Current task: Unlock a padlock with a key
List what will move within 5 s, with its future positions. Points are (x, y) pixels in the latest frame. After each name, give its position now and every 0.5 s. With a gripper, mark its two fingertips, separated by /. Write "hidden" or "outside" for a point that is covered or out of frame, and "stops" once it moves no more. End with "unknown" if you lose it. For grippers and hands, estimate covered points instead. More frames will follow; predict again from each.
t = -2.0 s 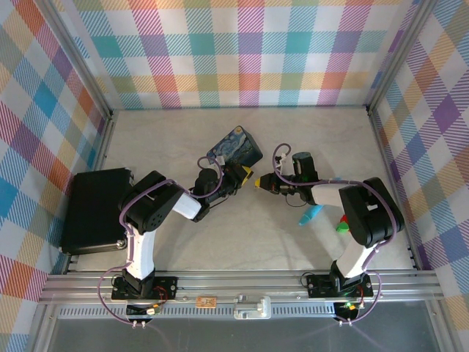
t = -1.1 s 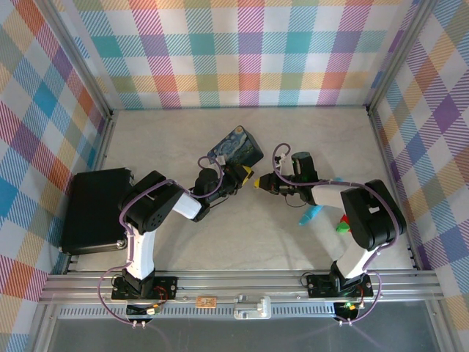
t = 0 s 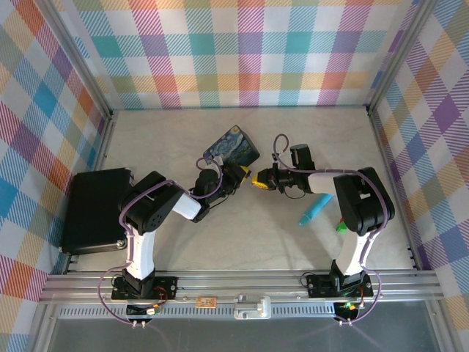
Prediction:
blue painted tin box: (232, 152) (231, 151) (230, 151) (230, 151) (232, 152) (234, 154) (232, 153) (231, 154) (235, 155) (232, 162) (234, 162)
small silver keys on ring: (251, 180) (251, 179) (250, 178) (251, 177) (252, 179) (251, 180) (250, 179) (251, 180) (254, 180) (255, 193) (256, 193)
robot's left gripper: (248, 171)/(248, 171) (248, 171)/(248, 170) (247, 170)/(248, 169) (248, 169)/(248, 168) (250, 171)/(251, 170) (249, 171)/(250, 170) (247, 169)/(248, 168) (247, 172)/(248, 171) (251, 171)/(252, 170) (248, 181)/(249, 180) (249, 180)/(250, 179)
robot's right gripper: (254, 178)/(254, 178) (254, 178)/(254, 178) (253, 177)/(253, 177) (253, 177)/(253, 177) (256, 180)/(256, 180) (255, 179)/(255, 179) (252, 176)/(252, 176) (254, 178)/(254, 178) (259, 178)/(260, 178) (258, 189)/(259, 189) (259, 188)/(259, 188)

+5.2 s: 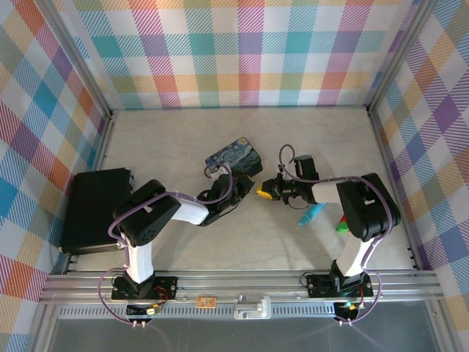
small silver keys on ring: (256, 192) (259, 190) (259, 185) (257, 185) (258, 190) (265, 191) (267, 190) (265, 190) (262, 188) stops
robot's left gripper: (249, 180)/(250, 179) (252, 177)/(253, 176) (253, 171)/(254, 170) (251, 176)/(252, 175) (246, 180)/(247, 179) (249, 178)/(250, 177) (239, 176)/(240, 176) (251, 175)/(252, 174) stops
robot's right gripper: (260, 189)/(260, 189) (263, 187)/(263, 187) (262, 180)/(262, 180) (259, 183)/(259, 183) (260, 190)/(261, 190) (266, 188)/(266, 188) (273, 188)/(273, 188) (268, 190)/(268, 190) (269, 185)/(269, 185) stops

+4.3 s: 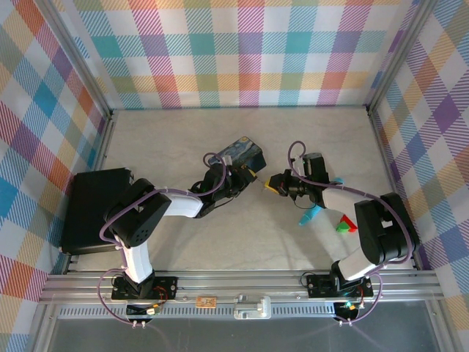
blue painted tin box: (237, 159) (237, 159) (237, 159) (237, 158) (237, 158) (236, 161) (234, 165) stops
small silver keys on ring: (262, 185) (262, 185) (262, 185) (260, 185) (259, 183) (260, 181) (260, 184) (264, 188) (265, 186) (262, 179) (260, 175)
robot's left gripper: (252, 174)/(253, 174) (252, 174)/(253, 173) (252, 174)/(253, 173) (253, 174)/(253, 173) (253, 173)/(254, 172) (254, 176)/(255, 175) (251, 179)/(253, 178) (246, 184)/(248, 183) (235, 186)/(243, 182) (248, 178)/(253, 174) (254, 175)/(257, 172)
robot's right gripper: (268, 182)/(268, 182) (266, 185)/(266, 185) (266, 184)/(266, 184) (265, 183)/(265, 183) (263, 183)/(263, 183) (265, 178)/(265, 178) (263, 177)/(263, 177) (269, 185)/(269, 185) (272, 184)/(272, 184) (266, 174)/(267, 174) (266, 170)/(266, 170)

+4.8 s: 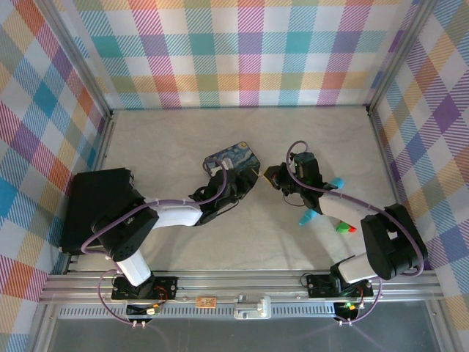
robot's left gripper: (252, 178)/(257, 174) (256, 175)/(258, 173) (256, 172)/(256, 172) (245, 164)/(246, 164) (252, 169)/(252, 169) (252, 169)/(252, 169) (253, 168)/(253, 168) (253, 169)/(253, 169) (231, 166)/(239, 165) (232, 191)/(243, 188) (238, 186)/(249, 183)
robot's right gripper: (266, 170)/(266, 170) (265, 169)/(265, 169) (266, 169)/(268, 171) (270, 161)/(273, 162) (262, 162)/(264, 162) (258, 170)/(259, 169) (258, 169)/(258, 169) (255, 171)/(256, 171) (257, 173)/(257, 173) (266, 175)/(266, 175) (271, 175)/(271, 175)

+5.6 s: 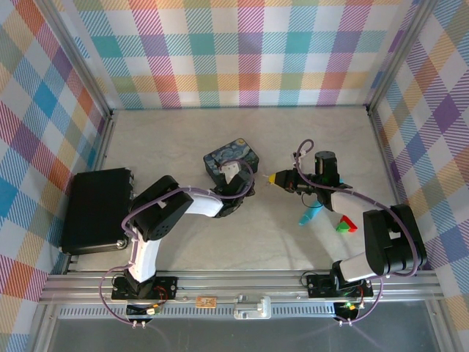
blue painted tin box: (232, 163) (225, 164) (230, 160) (234, 157) stops
small silver keys on ring: (267, 178) (270, 184) (264, 183) (257, 182) (254, 181) (254, 181) (256, 185) (258, 187) (258, 184) stops
robot's left gripper: (242, 181)/(246, 180) (241, 181)/(243, 180) (248, 173)/(249, 172) (250, 172)/(251, 170) (250, 170)/(251, 169) (250, 170)/(251, 169) (251, 170)/(252, 169) stops
robot's right gripper: (272, 176)/(272, 176) (274, 182)/(274, 182) (266, 187)/(266, 187) (262, 183)/(262, 183) (259, 179)/(259, 179) (258, 179)/(258, 179) (262, 181)/(262, 181) stops

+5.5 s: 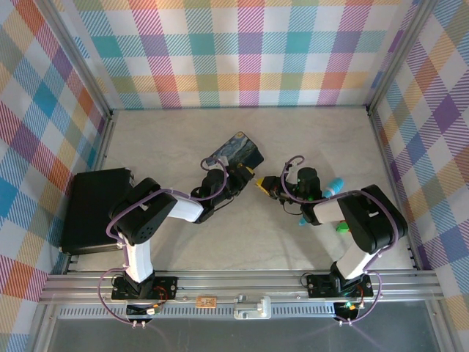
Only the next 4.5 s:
blue painted tin box: (235, 156) (233, 155) (234, 154) (234, 155) (237, 154) (238, 153) (237, 153) (240, 150) (243, 145) (240, 144)
small padlock: (246, 169) (245, 168) (245, 166) (245, 167) (248, 165) (247, 163) (247, 162) (246, 159) (245, 154) (243, 153)
small silver keys on ring: (255, 182) (254, 180) (255, 177) (255, 179) (258, 178) (257, 175) (254, 173) (253, 170) (253, 165) (251, 163)
robot's left gripper: (251, 173)/(252, 171) (251, 171)/(252, 169) (251, 169)/(252, 168) (251, 169)/(252, 168) (254, 168)/(255, 166) (254, 167)/(255, 165) (253, 166)/(254, 164) (252, 166)/(254, 165) (250, 157)/(251, 156) (249, 160)/(250, 159)
robot's right gripper: (260, 179)/(260, 179) (257, 176)/(257, 176) (258, 176)/(258, 176) (258, 174)/(258, 174) (261, 174)/(261, 174) (261, 172)/(261, 172) (255, 168)/(255, 168) (255, 170)/(255, 170) (254, 158)/(254, 158) (255, 162)/(255, 162)

